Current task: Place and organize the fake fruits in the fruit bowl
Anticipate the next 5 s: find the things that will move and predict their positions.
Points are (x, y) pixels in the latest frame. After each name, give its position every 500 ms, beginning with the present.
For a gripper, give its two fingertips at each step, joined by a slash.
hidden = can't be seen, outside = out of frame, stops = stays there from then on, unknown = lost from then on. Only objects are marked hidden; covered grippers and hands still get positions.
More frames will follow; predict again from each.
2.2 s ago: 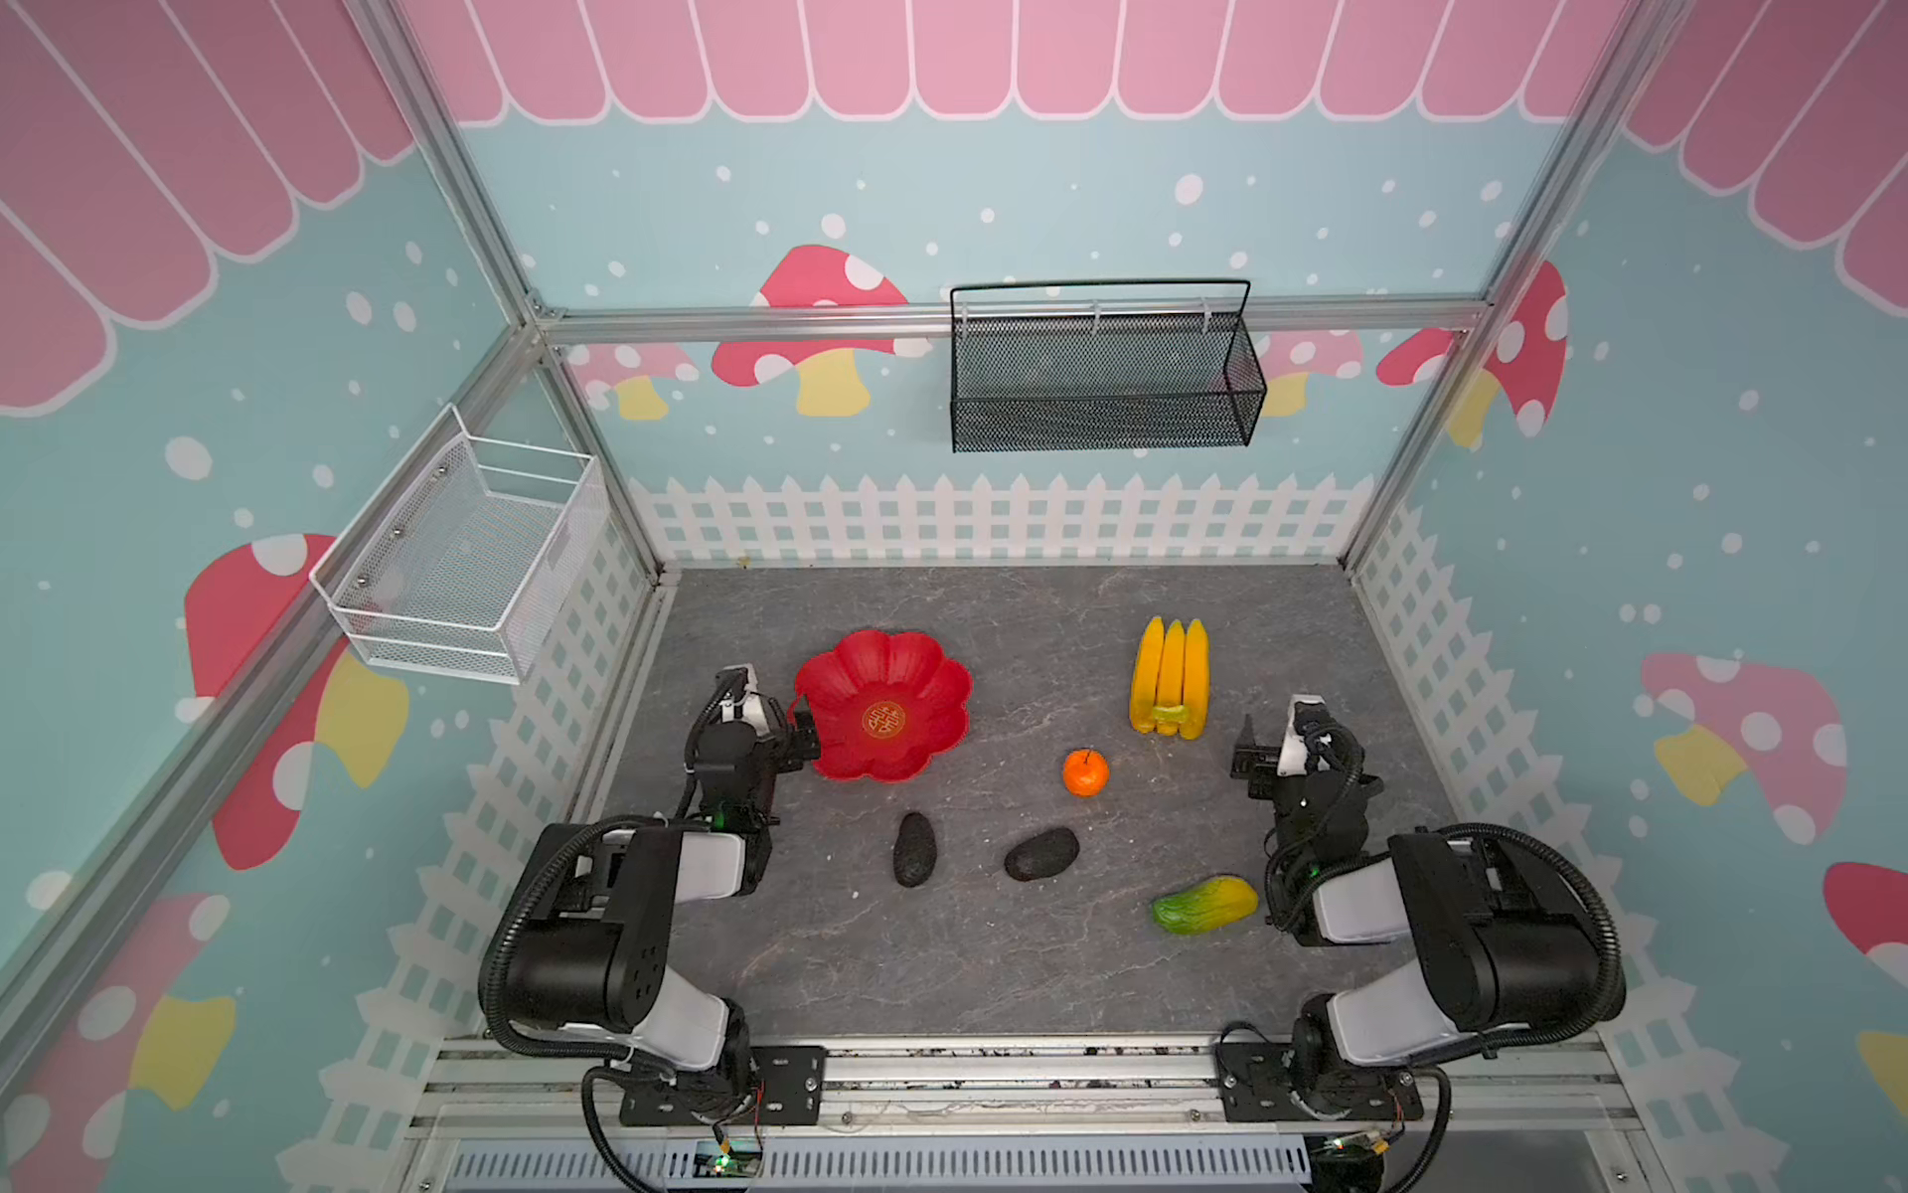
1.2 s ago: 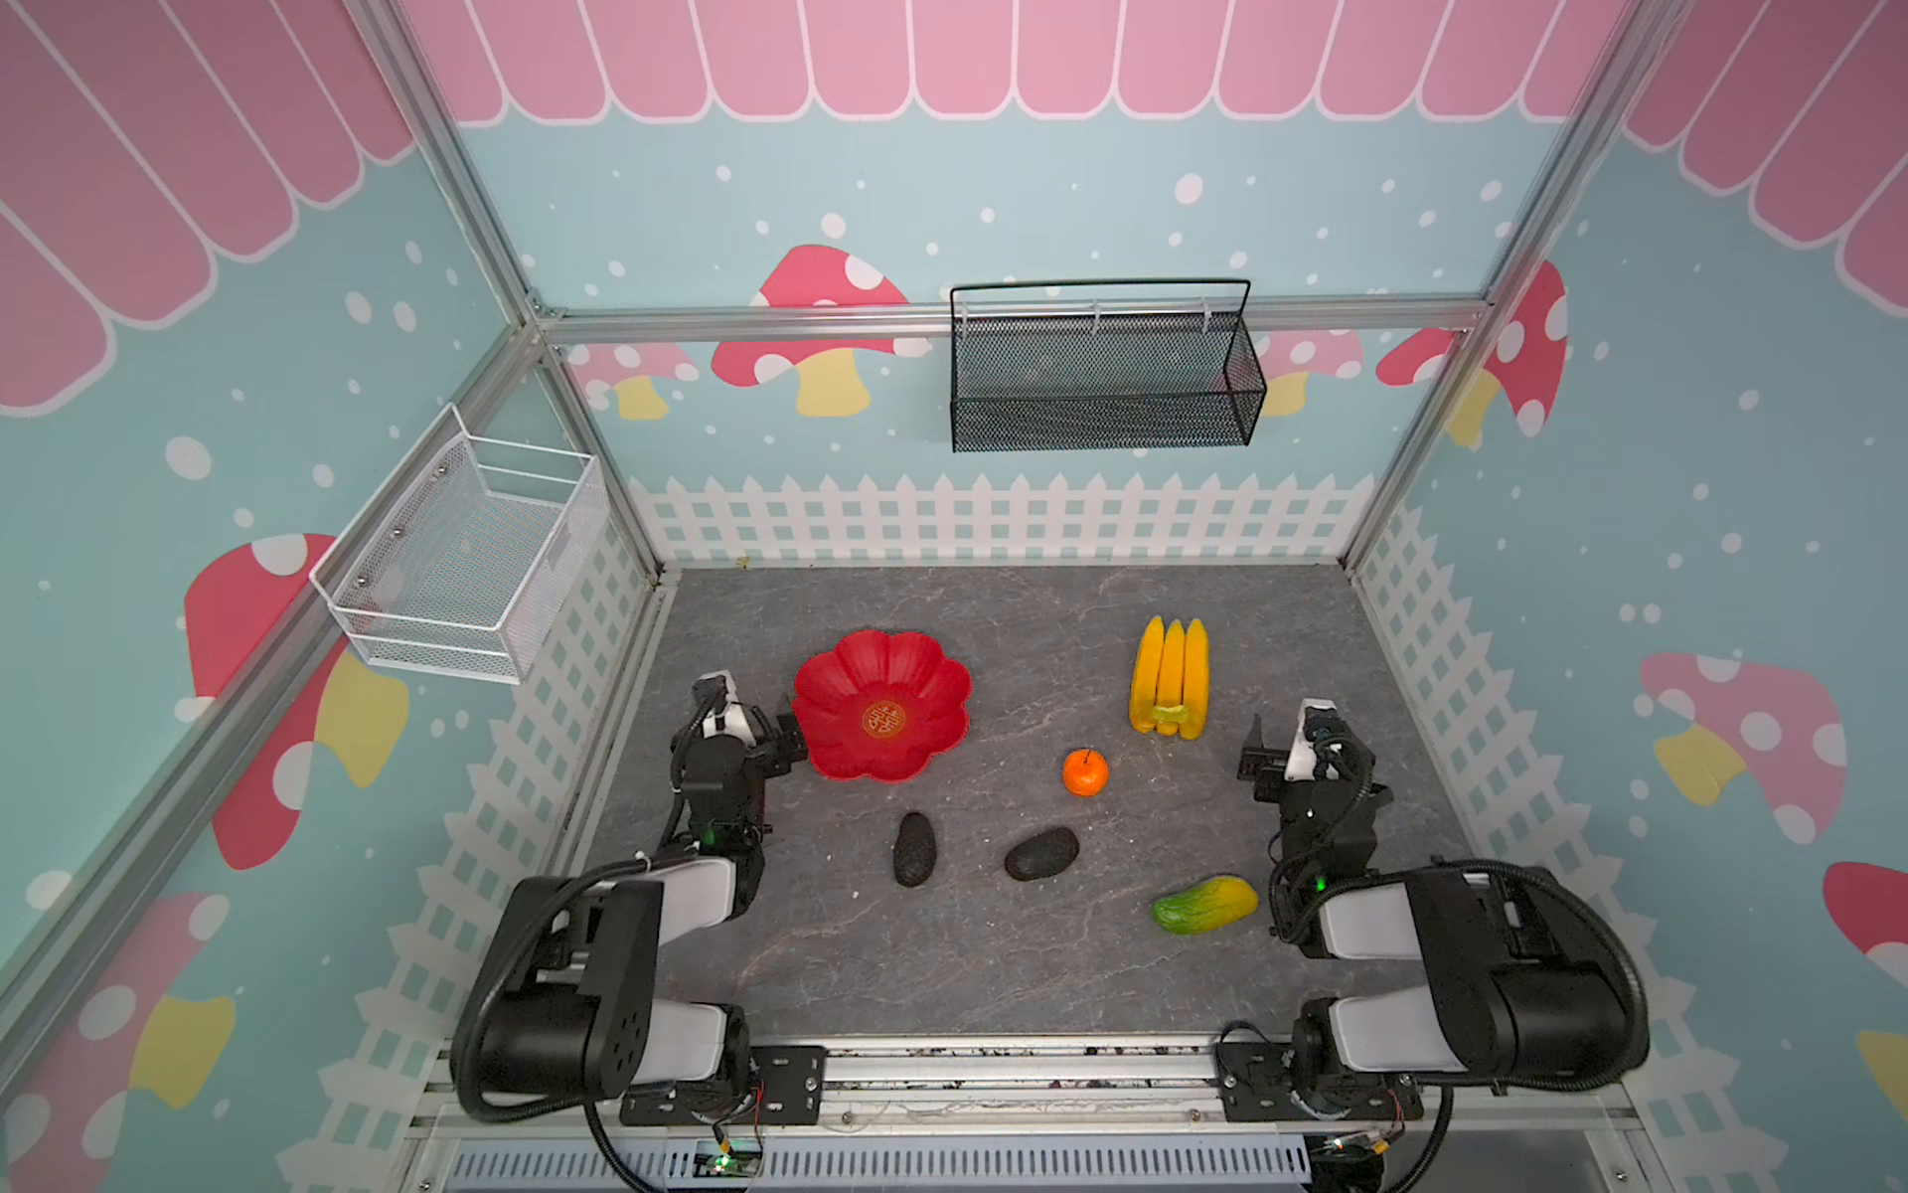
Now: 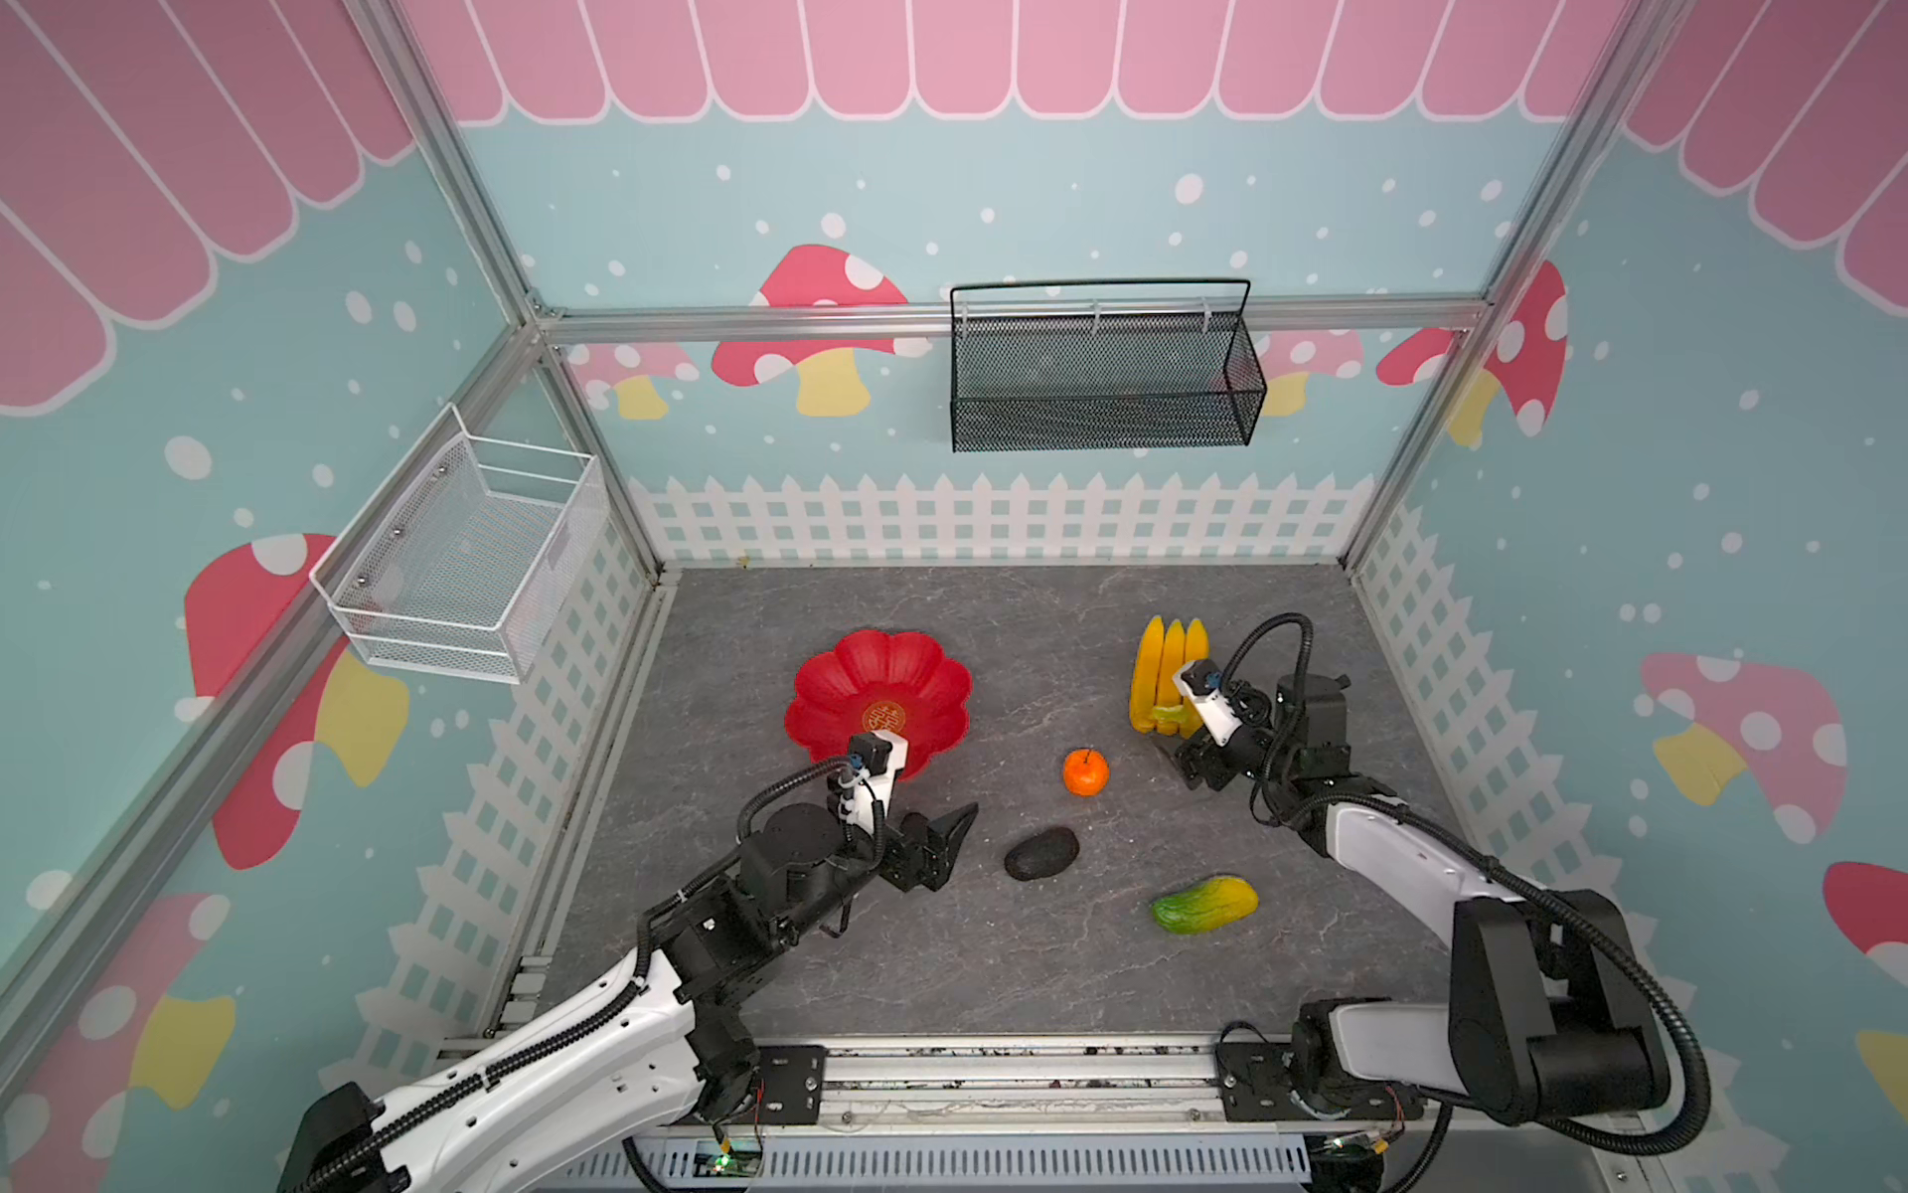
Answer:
yellow banana bunch: (1169, 677) (1173, 678) (1145, 671) (998, 649) (920, 687) (875, 710) stops
dark avocado: (1040, 853) (1040, 853) (1040, 853) (1040, 853) (1040, 853) (1040, 853) (1040, 853) (1040, 853) (1038, 851) (1017, 823) (930, 704)
left gripper: (915, 808)/(978, 805) (925, 812)/(985, 806) (876, 792)/(940, 786) (787, 770)/(864, 764) (755, 775)/(835, 767) (738, 778)/(819, 769) (772, 784)/(849, 779) (828, 803)/(894, 801) (840, 816)/(902, 810) (831, 809)/(895, 803) (796, 781)/(870, 775)
right gripper: (1166, 749)/(1207, 719) (1151, 718)/(1190, 707) (1117, 710)/(1149, 725) (991, 696)/(1024, 710) (906, 729)/(941, 740) (857, 751)/(894, 759) (918, 794)/(959, 787) (1011, 865)/(1052, 833) (1016, 877)/(1049, 840) (998, 841)/(1027, 809) (918, 719)/(942, 692)

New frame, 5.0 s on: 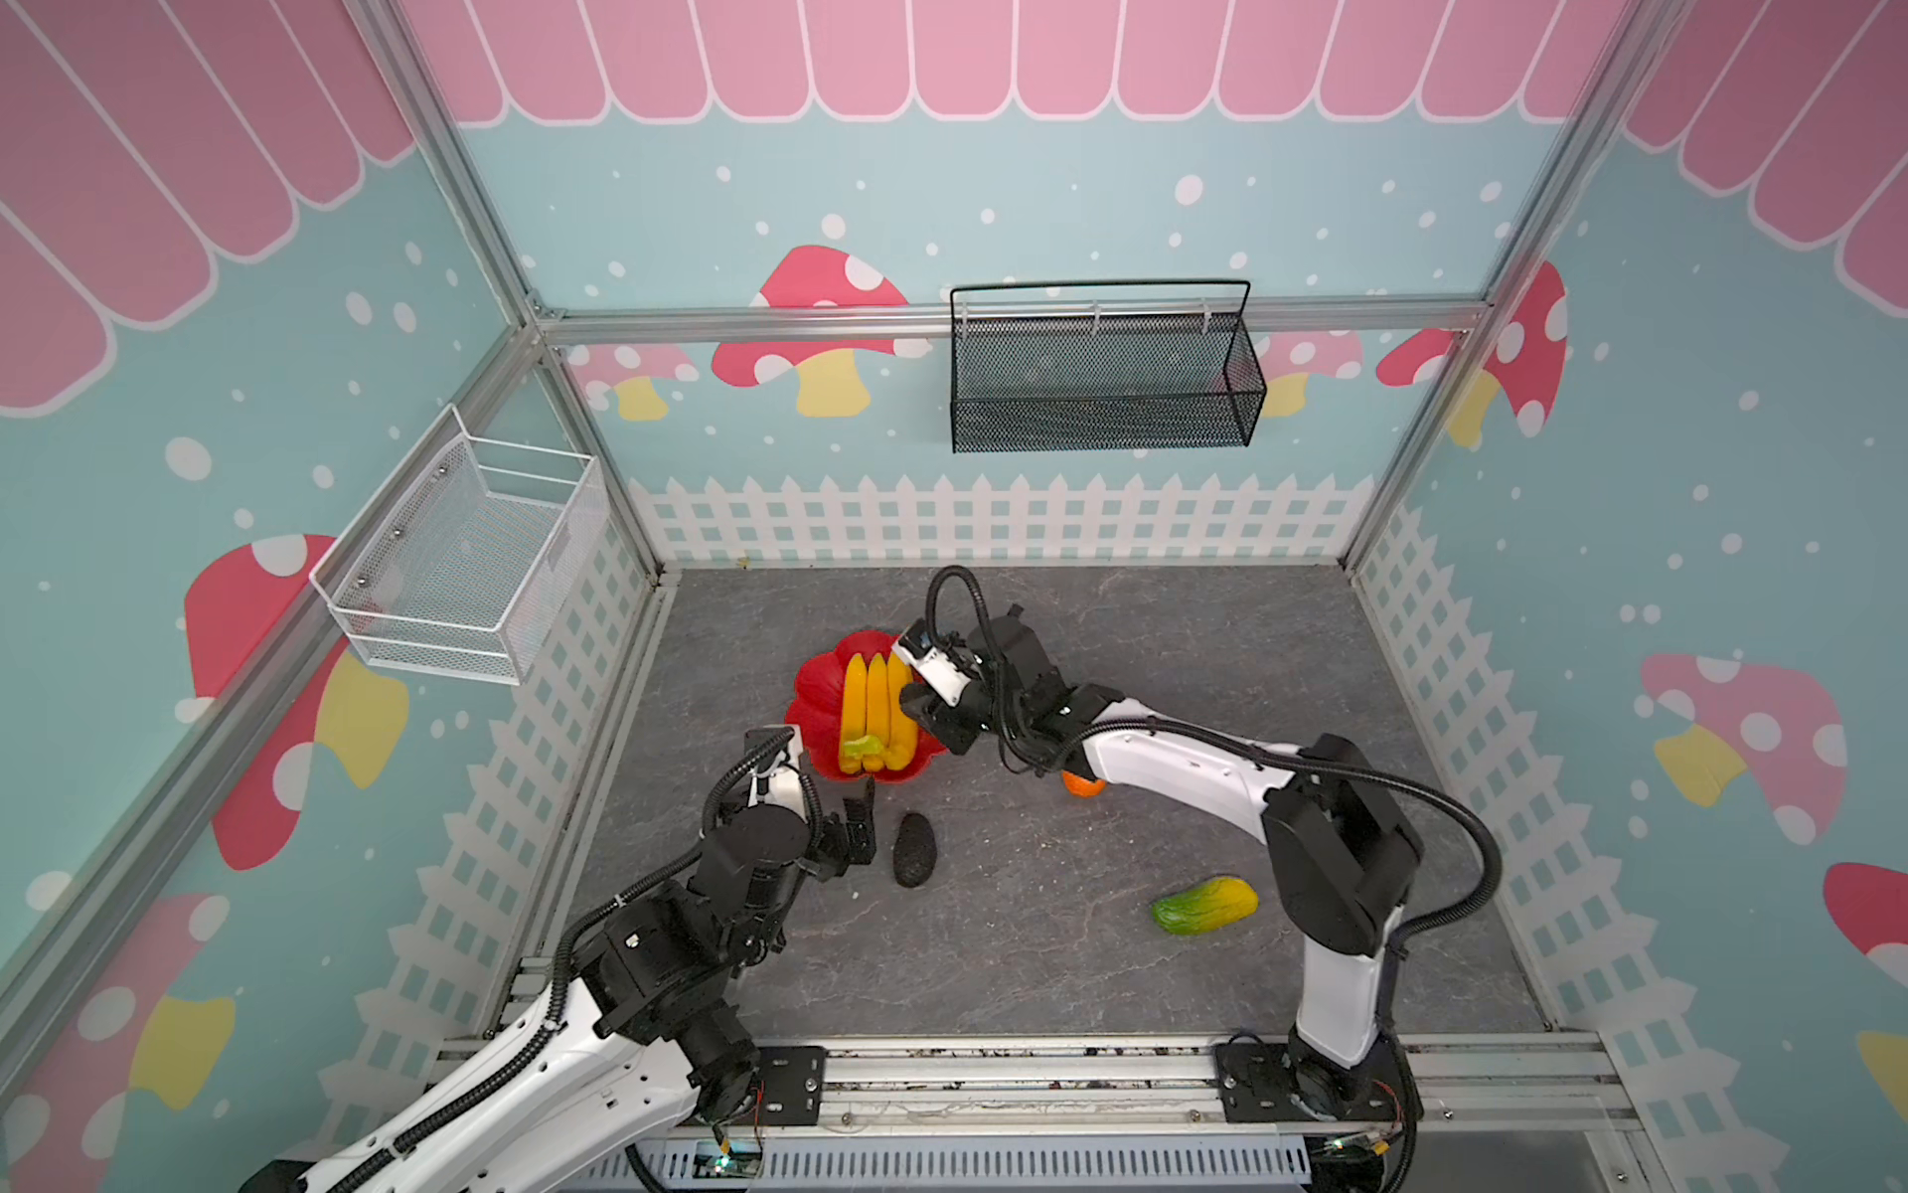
dark avocado: (915, 850) (915, 850) (915, 850) (915, 850) (915, 850) (915, 850) hidden hidden hidden hidden (826, 725)
left gripper: (796, 781)/(870, 775) (782, 760)/(859, 754) (784, 758)/(862, 752) (805, 769)/(871, 771) (890, 823)/(916, 849) (895, 849)/(942, 846) (897, 856)/(942, 856) (860, 808)/(905, 805) (778, 753)/(823, 751) (802, 737)/(847, 728) (802, 737)/(856, 728)
right gripper: (918, 719)/(942, 692) (921, 693)/(945, 666) (918, 698)/(942, 671) (921, 699)/(950, 673) (970, 719)/(1006, 698) (1019, 843)/(1062, 822) (1017, 865)/(1064, 847) (1008, 860)/(1056, 846) (987, 835)/(1037, 838) stops

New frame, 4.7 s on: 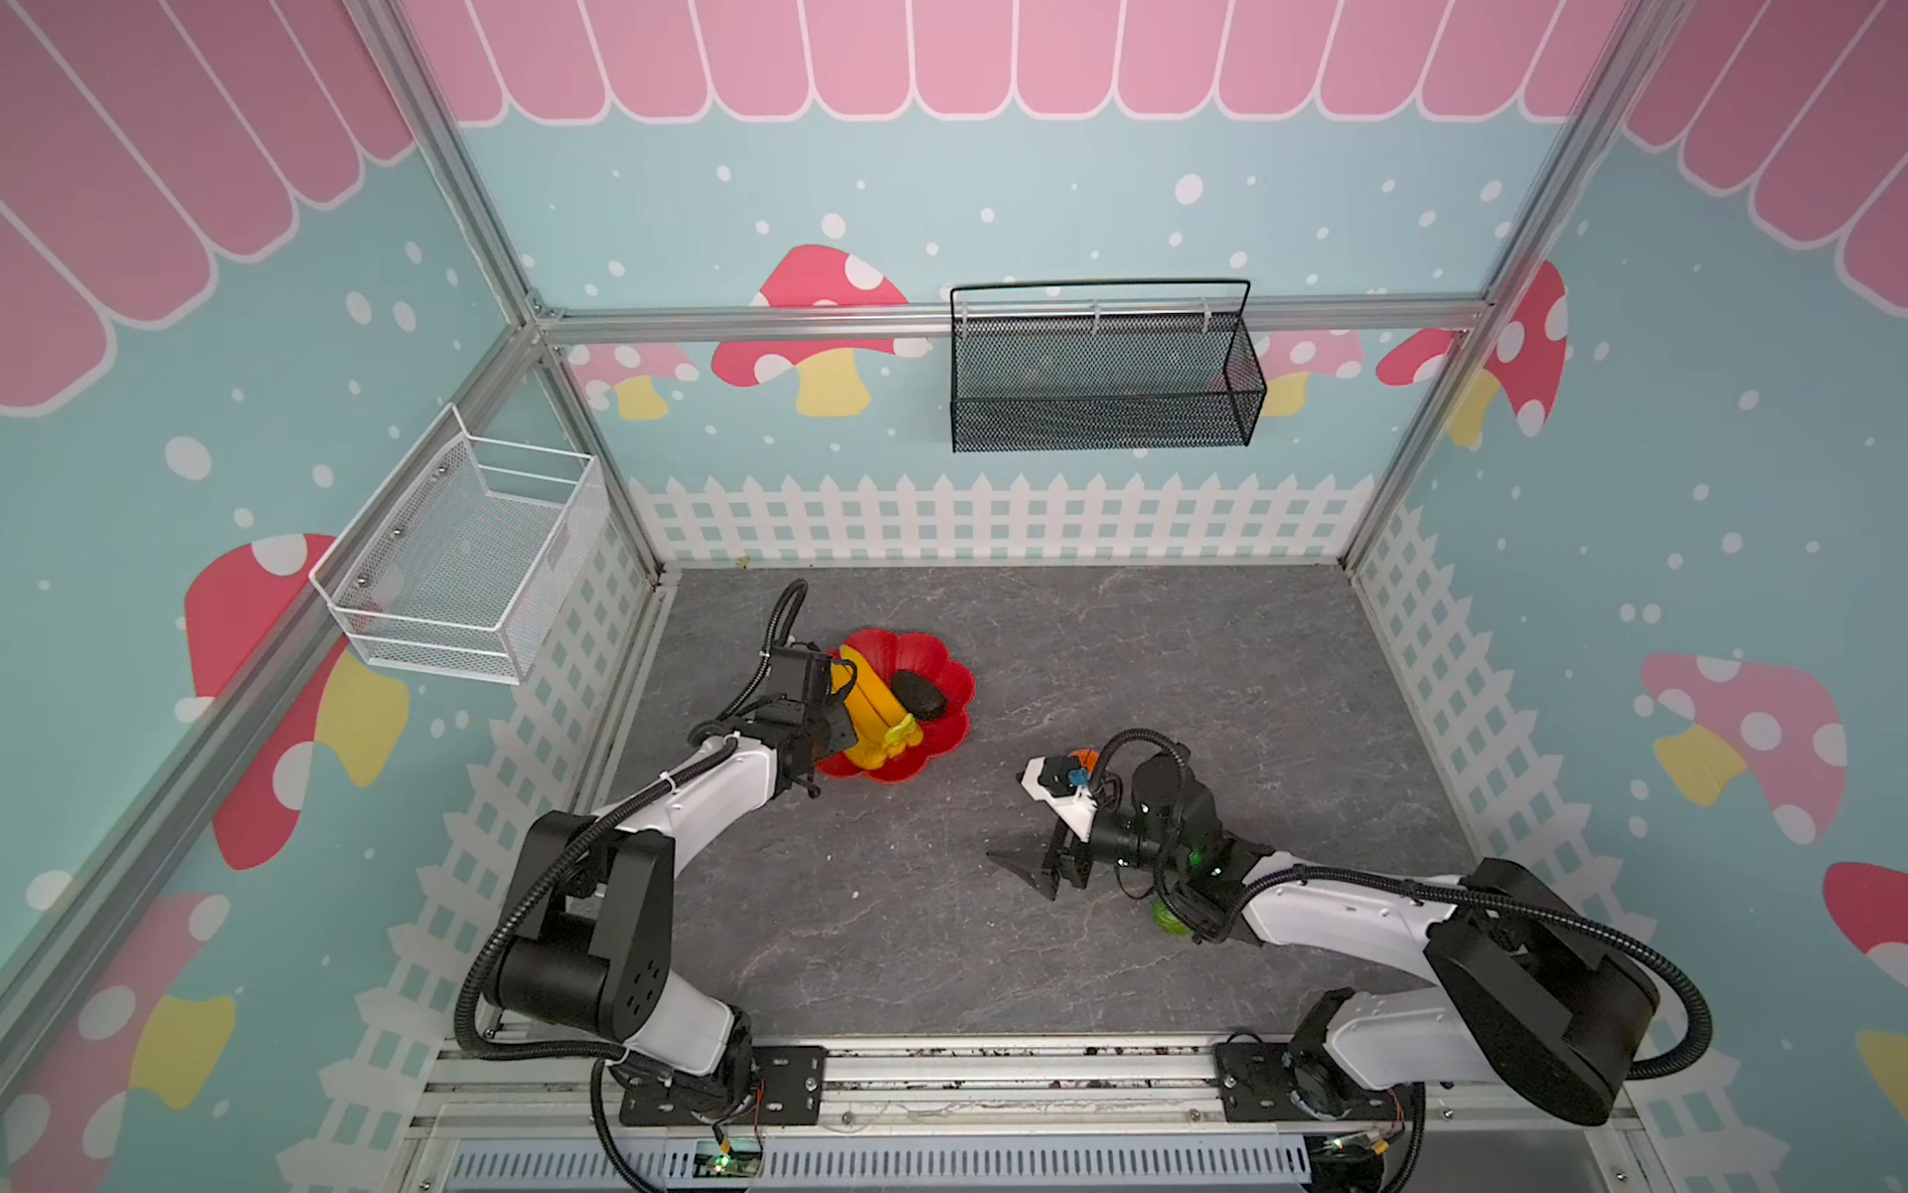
green-yellow mango: (1204, 904) (1204, 904) (1204, 904) (1204, 904) (1204, 904) (1204, 904) (1210, 902) (1152, 852) (1051, 772) (950, 691) (936, 687)
left gripper: (805, 737)/(853, 728) (799, 737)/(859, 728) (799, 710)/(856, 710) (874, 781)/(924, 784) (912, 826)/(963, 829) (910, 828)/(961, 831) (909, 829)/(960, 832) (888, 817)/(938, 818) (854, 796)/(901, 794) (819, 775)/(864, 770) (814, 772)/(859, 767)
right gripper: (987, 853)/(1040, 856) (993, 841)/(1043, 844) (1064, 778)/(1109, 781) (1122, 788)/(1163, 781) (1166, 820)/(1217, 808) (1172, 867)/(1232, 895) (1183, 891)/(1235, 919) (1128, 850)/(1174, 866) (1030, 776)/(1074, 783) (931, 702)/(973, 700) (918, 697)/(960, 694)

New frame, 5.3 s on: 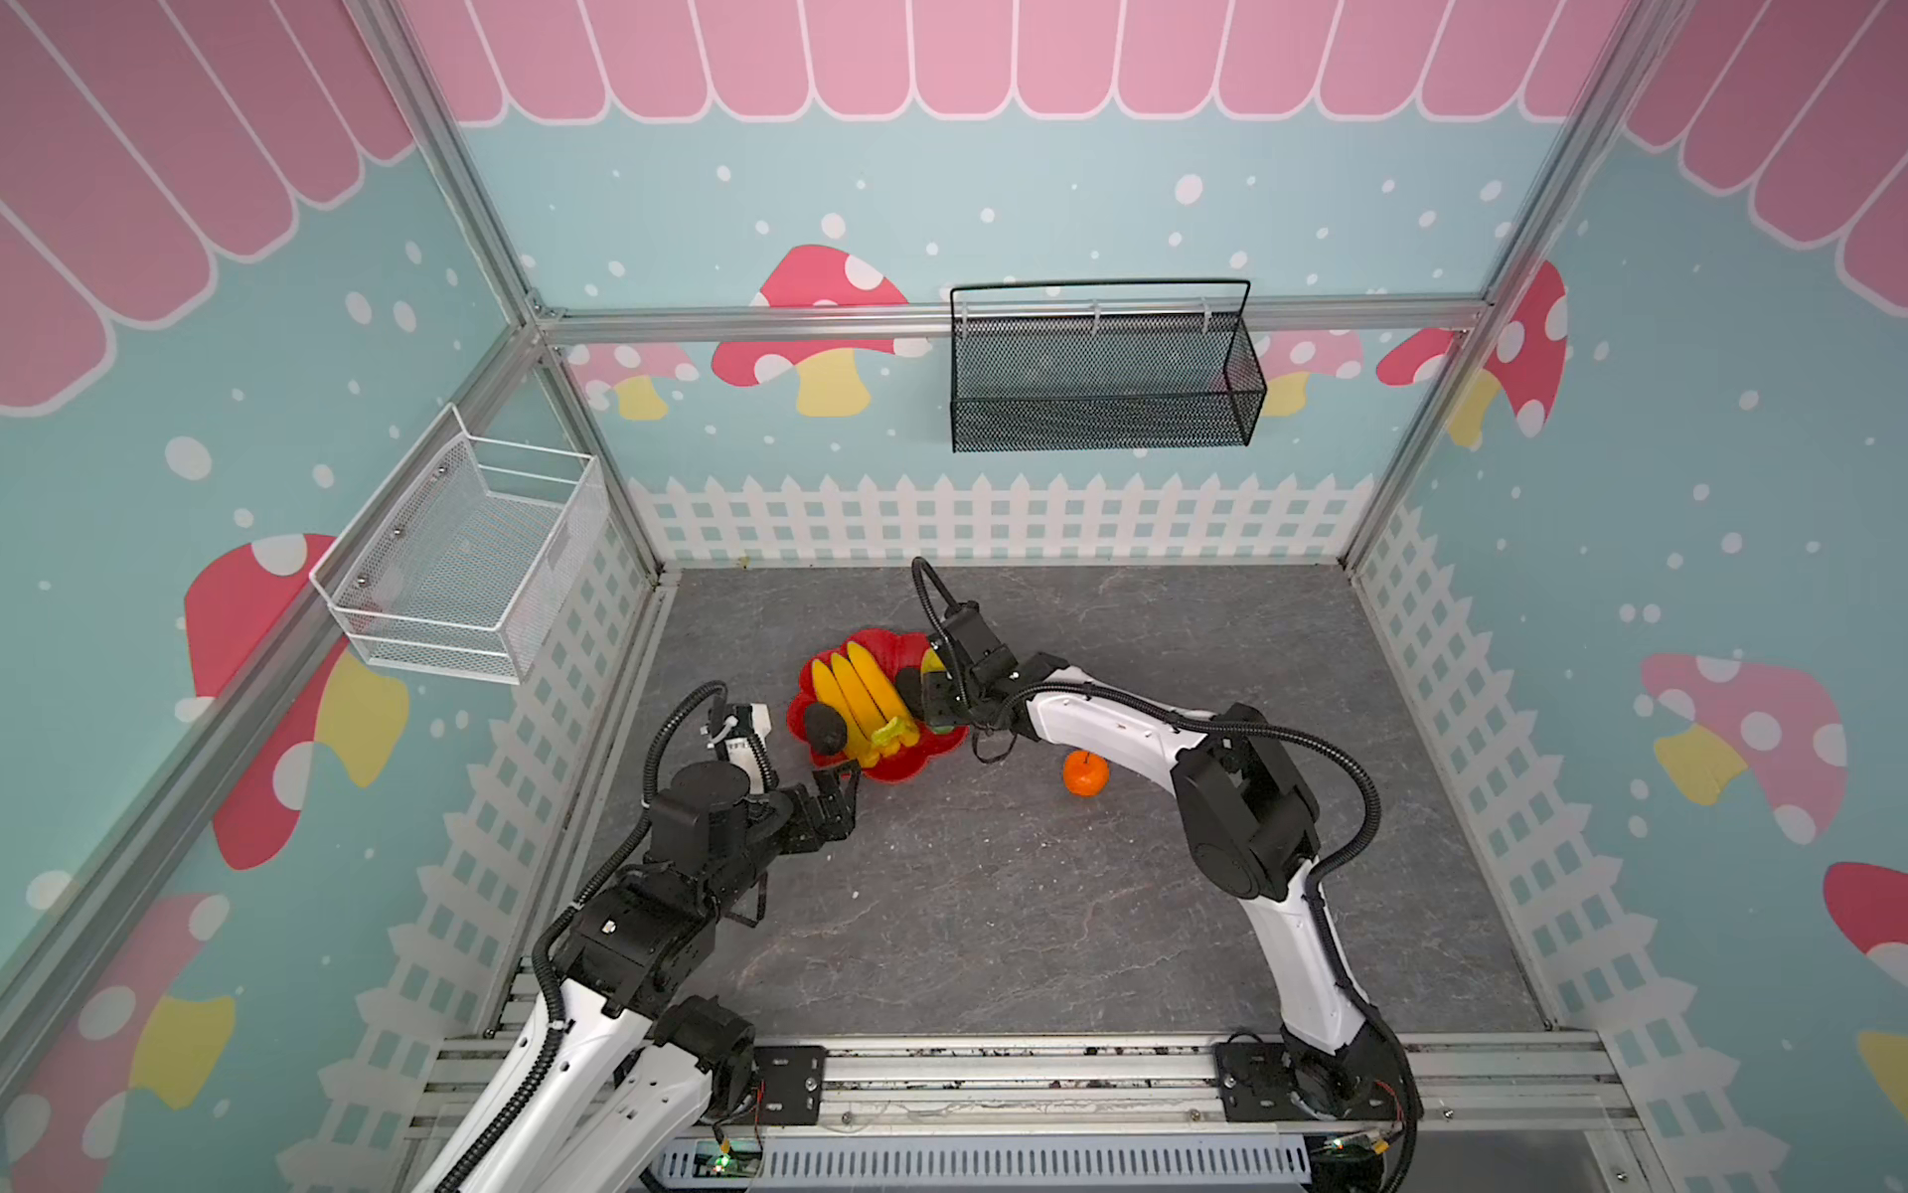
small orange: (1085, 772) (1085, 772) (1085, 772) (1085, 772) (1088, 774) (1091, 777) (1090, 775) (1056, 726) (955, 628) (910, 642) (914, 651)
left gripper: (814, 772)/(859, 767) (815, 774)/(860, 768) (832, 780)/(878, 776) (857, 789)/(904, 789) (865, 793)/(912, 793) (865, 793)/(912, 793) (864, 793)/(911, 793) (853, 790)/(900, 786) (827, 780)/(872, 773) stops
right gripper: (918, 701)/(960, 698) (923, 701)/(968, 698) (986, 724)/(1036, 721) (1056, 764)/(1110, 760) (1066, 775)/(1115, 769) (1067, 777)/(1115, 771) (1067, 775)/(1114, 769) (1036, 723)/(1073, 727) (944, 615)/(957, 646) (899, 627)/(916, 658) (900, 634)/(918, 666)

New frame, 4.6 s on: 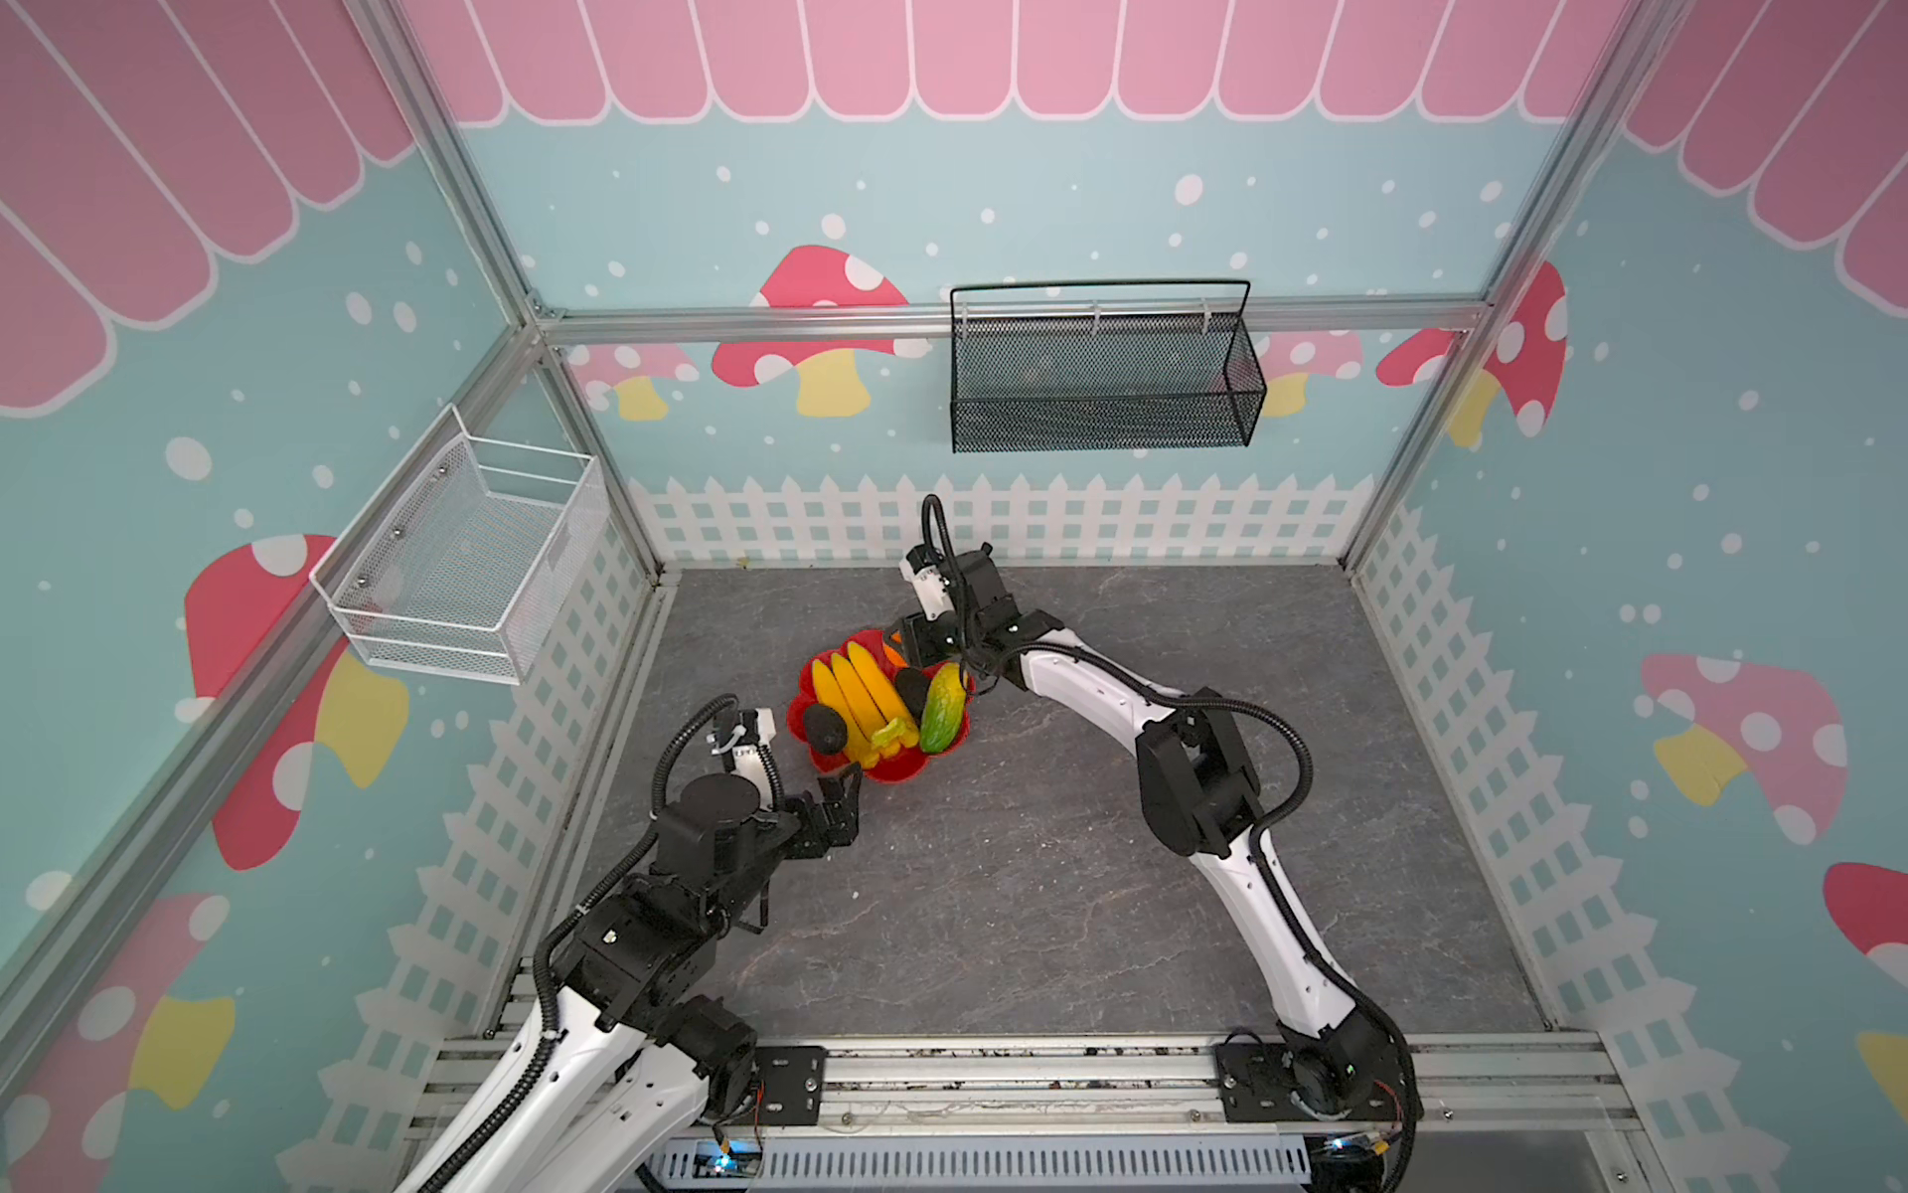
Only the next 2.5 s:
left gripper: (817, 775)/(862, 767) (817, 775)/(862, 767) (817, 775)/(862, 767) (737, 766)/(811, 757) (698, 745)/(779, 734) (686, 722)/(766, 713)
right gripper: (900, 632)/(918, 662) (900, 635)/(918, 667) (893, 620)/(911, 655) (1068, 613)/(1103, 634) (1181, 672)/(1239, 684) (1237, 722)/(1315, 728)

